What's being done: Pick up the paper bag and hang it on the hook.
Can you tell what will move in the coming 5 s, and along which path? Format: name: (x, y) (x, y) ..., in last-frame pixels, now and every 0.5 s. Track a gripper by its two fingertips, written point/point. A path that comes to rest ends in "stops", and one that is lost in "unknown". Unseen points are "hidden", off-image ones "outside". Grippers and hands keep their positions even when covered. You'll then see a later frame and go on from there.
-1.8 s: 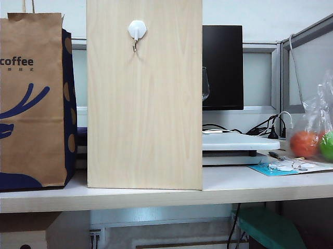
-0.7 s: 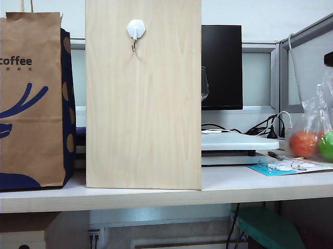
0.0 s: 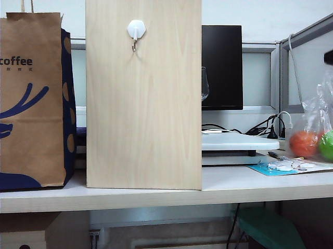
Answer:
brown paper bag: (30, 101) (30, 101) (19, 106) (7, 111) (37, 113) (83, 133) (118, 140) (127, 142) (107, 154) (92, 169) (104, 166)
robot's left gripper: outside outside outside outside outside outside outside outside (114, 5)/(116, 3) (129, 35)/(131, 34) (138, 21)/(140, 19)
robot's right gripper: (332, 52)/(332, 52) (331, 48)/(331, 48) (332, 31)/(332, 31) (332, 31)/(332, 31) (332, 31)/(332, 31) outside outside outside outside outside outside

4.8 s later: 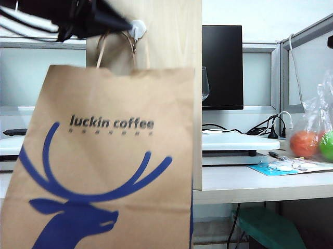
brown paper bag: (101, 167) (111, 165) (120, 163) (122, 167) (113, 182) (121, 186) stops
robot's left gripper: (138, 25)/(139, 23) (133, 16)/(134, 14) outside (137, 20)/(139, 19) (135, 64)/(137, 63) (130, 74)/(140, 68) (119, 39)/(129, 30) outside outside outside outside

